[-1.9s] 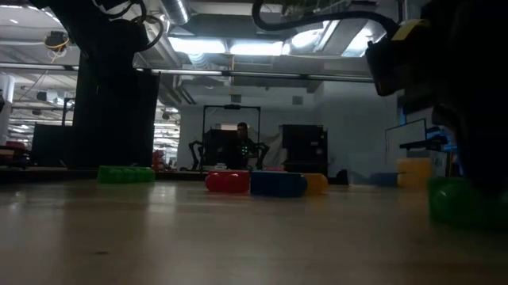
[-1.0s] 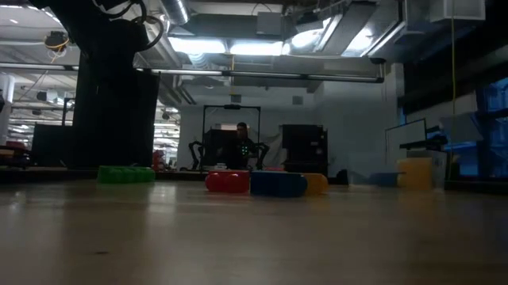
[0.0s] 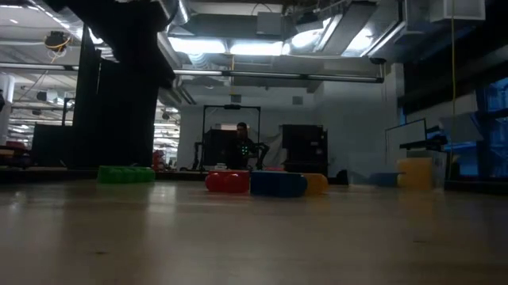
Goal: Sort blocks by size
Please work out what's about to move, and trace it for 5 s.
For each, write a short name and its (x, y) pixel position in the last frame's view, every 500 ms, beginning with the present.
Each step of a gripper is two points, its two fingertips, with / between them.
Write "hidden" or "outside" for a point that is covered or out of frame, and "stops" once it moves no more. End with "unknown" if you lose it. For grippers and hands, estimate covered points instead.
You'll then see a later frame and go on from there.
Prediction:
red block: (228, 182) (228, 182) (228, 182) (231, 182) (232, 177) (240, 175) (246, 179) stops
robot's left gripper: (172, 85)/(174, 78) (206, 99)/(204, 95) (232, 145)/(229, 149) (228, 178)/(225, 182) (226, 180)/(224, 181) (238, 151)/(238, 150) (242, 144)/(241, 144) (237, 156)/(231, 160) (231, 181)/(226, 185) (227, 185)/(226, 186) (235, 179)/(232, 181)
robot's right gripper: outside outside outside outside (468, 51)/(435, 69) (350, 60)/(345, 65) (313, 63)/(311, 69) (315, 61)/(313, 70) (310, 59)/(309, 68) stops

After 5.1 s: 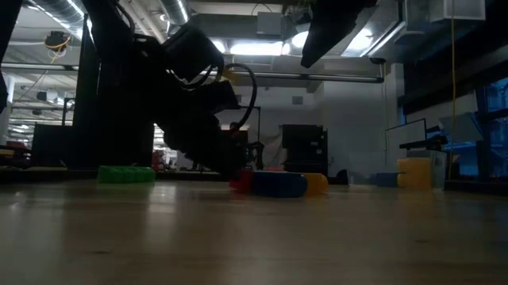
red block: (245, 181) (248, 181) (248, 181) (248, 181) (248, 181) (256, 180) (262, 178) (261, 178) (277, 150) (307, 100) (328, 59)
robot's left gripper: (239, 174)/(238, 176) (243, 184)/(244, 186) (250, 176)/(252, 178) (251, 165)/(250, 169) (249, 161)/(248, 168) (259, 167)/(258, 176) (269, 164)/(268, 173) (267, 172)/(267, 173) (277, 142)/(277, 142) (311, 83)/(311, 83) (329, 38)/(329, 38)
robot's right gripper: (307, 57)/(306, 67) (307, 57)/(306, 67) (308, 57)/(307, 67) (309, 58)/(307, 67) (308, 58)/(307, 67) (308, 57)/(307, 67) (308, 57)/(307, 67) (311, 56)/(309, 67) (336, 56)/(342, 65) (369, 52)/(368, 55) (355, 41)/(353, 47)

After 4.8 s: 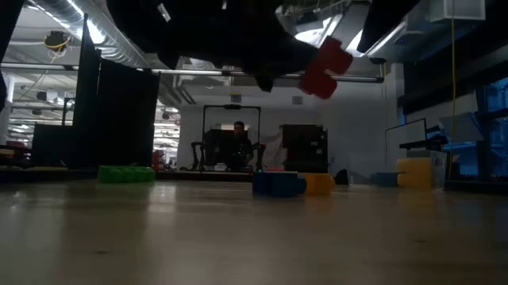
red block: (325, 68) (331, 46) (343, 34) (375, 36) hidden hidden hidden hidden hidden hidden hidden
robot's left gripper: (323, 56)/(323, 56) (335, 18)/(335, 18) (335, 17)/(335, 17) (333, 36)/(332, 22) (330, 48)/(328, 35) (328, 50)/(327, 41) (280, 22)/(277, 11) (263, 26)/(260, 14) (254, 37)/(249, 27) stops
robot's right gripper: (363, 48)/(362, 51) (352, 33)/(347, 43) (353, 36)/(350, 41) (431, 23)/(415, 41) outside outside outside outside outside outside outside

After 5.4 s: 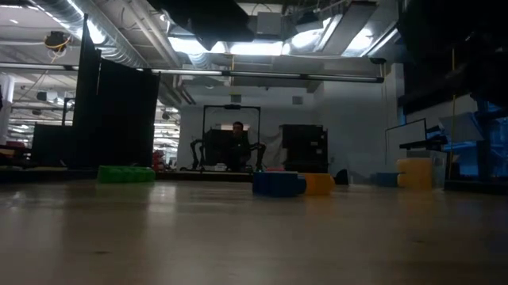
blue block: hidden hidden hidden (448, 202) (384, 185) (371, 162) (370, 142) (372, 134) (379, 143) (383, 150) (375, 158)
robot's left gripper: (251, 34)/(245, 21) (250, 33)/(245, 20) (251, 33)/(245, 20) (250, 27)/(244, 14) (210, 1)/outside outside (151, 5)/outside (147, 10)/(144, 3) (156, 24)/(155, 21) (163, 54)/(167, 54) (157, 91)/(164, 91)
robot's right gripper: outside outside outside (453, 200)/(430, 192) (373, 177)/(366, 173) (373, 153)/(367, 150) (365, 128)/(363, 124) (378, 134)/(381, 130) (382, 146)/(387, 143) stops

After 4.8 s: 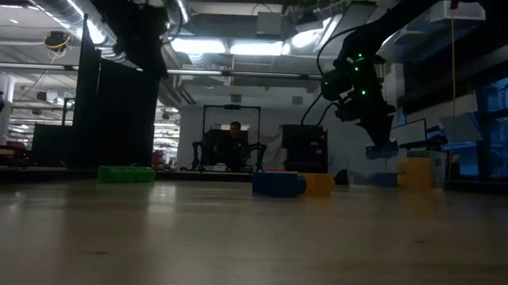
blue block: (382, 150) (365, 169) (371, 172) stops
long green block: (126, 175) (126, 175) (126, 175) (126, 175) (126, 174) (123, 173) (118, 137) (115, 98) hidden hidden hidden
robot's left gripper: (162, 75)/(167, 75) (140, 121)/(148, 123) (132, 157)/(139, 159) (138, 160)/(146, 162) (137, 167)/(145, 168) (141, 171)/(145, 171) (160, 157)/(160, 157) (115, 76)/(116, 75) (10, 46)/(11, 45) outside (58, 47)/(55, 26)
robot's right gripper: (380, 147)/(386, 144) (379, 147)/(388, 144) (378, 148)/(387, 144) (375, 148)/(384, 144) (375, 148)/(384, 144) (375, 148)/(384, 145) (374, 148)/(384, 145) (373, 149)/(384, 144) (368, 128)/(382, 126) (349, 117)/(359, 118) (307, 100)/(316, 105)

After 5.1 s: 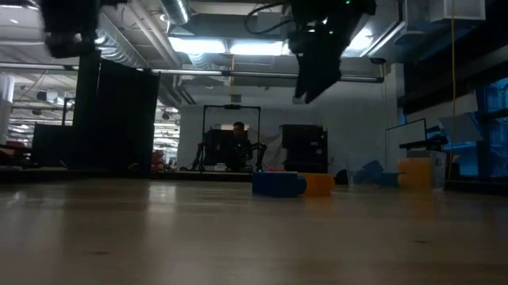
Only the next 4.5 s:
light green block: hidden hidden hidden hidden hidden hidden (340, 128) (343, 124) (380, 88) hidden
robot's left gripper: (94, 36)/(91, 16) (139, 4)/outside (115, 6)/outside (109, 35)/(107, 26) (116, 60)/(114, 53) (123, 79)/(121, 72) stops
robot's right gripper: (297, 97)/(307, 103) (284, 131)/(294, 135) (274, 155)/(283, 154) (276, 181)/(285, 176) (279, 177)/(282, 175) (291, 148)/(293, 148) (325, 122)/(326, 121) (349, 126)/(351, 126) (358, 86)/(359, 90) outside

